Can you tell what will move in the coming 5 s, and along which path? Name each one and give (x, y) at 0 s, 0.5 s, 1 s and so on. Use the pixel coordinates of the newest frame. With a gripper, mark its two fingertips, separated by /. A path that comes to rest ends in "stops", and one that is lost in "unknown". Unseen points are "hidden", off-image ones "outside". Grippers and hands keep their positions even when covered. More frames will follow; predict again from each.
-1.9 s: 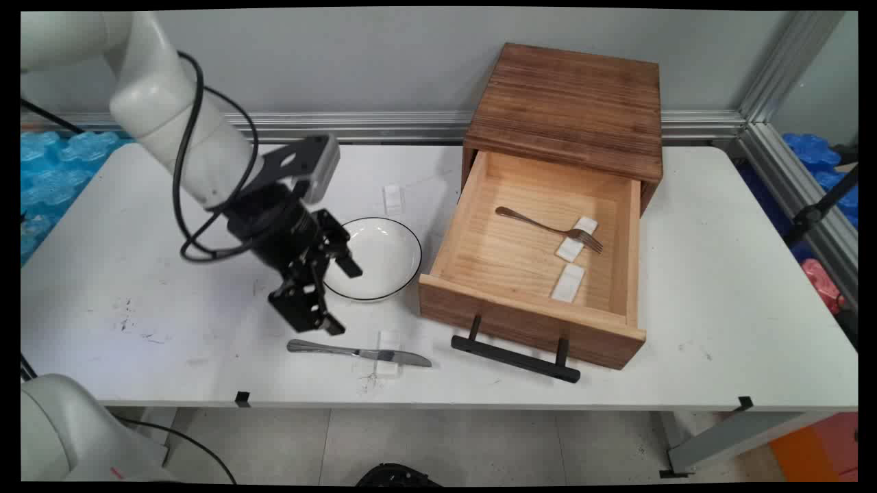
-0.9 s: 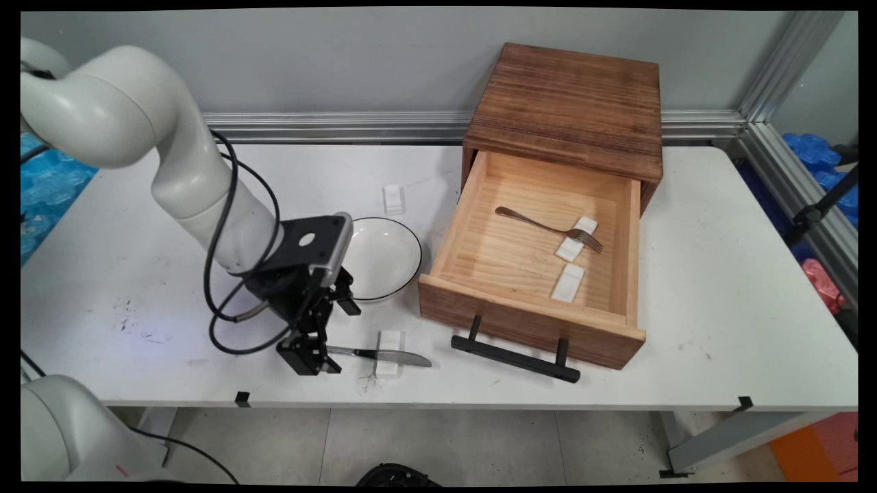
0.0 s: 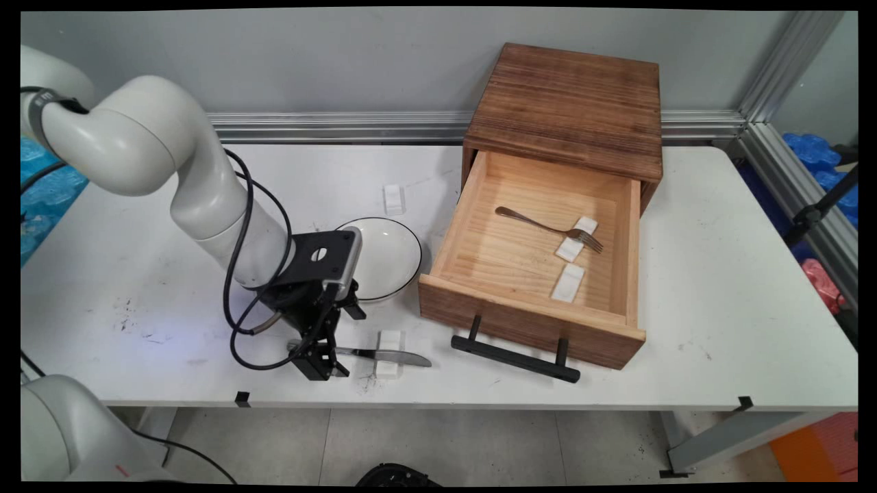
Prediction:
silver table knife: (359, 353) (359, 353) (359, 353) (359, 353) (359, 353) (359, 353) (359, 352) (356, 352) (354, 346) (368, 322) (400, 285)
black robot gripper: (347, 375)/(363, 318) (351, 377)/(368, 319) (350, 374)/(368, 318) (350, 374)/(367, 318) (351, 374)/(366, 319) (353, 369)/(365, 327) (355, 358)/(361, 345) (352, 356)/(358, 348) (349, 350)/(356, 342) (361, 327)/(368, 318) (389, 291)/(397, 281)

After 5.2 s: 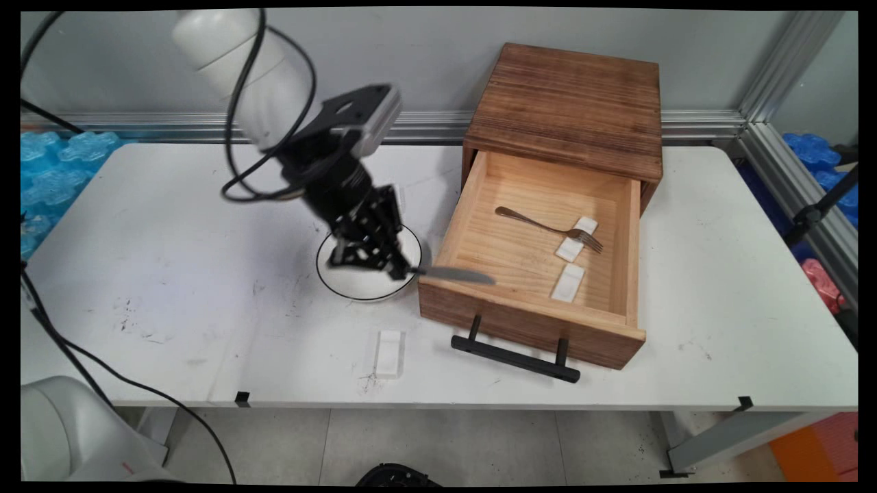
silver table knife: (412, 270) (468, 236) (509, 230) (532, 239) (542, 245) (549, 249) (551, 258) (549, 263) (546, 269) (543, 274) (541, 278)
black robot gripper: (400, 277)/(408, 266) (456, 242)/(462, 231) (497, 236)/(502, 225) (521, 244)/(526, 234) (533, 249)/(539, 240) (541, 255)/(546, 245) (542, 263)/(547, 253) (539, 267)/(544, 258) (536, 272)/(541, 264) (534, 277)/(538, 268) (531, 281)/(535, 273)

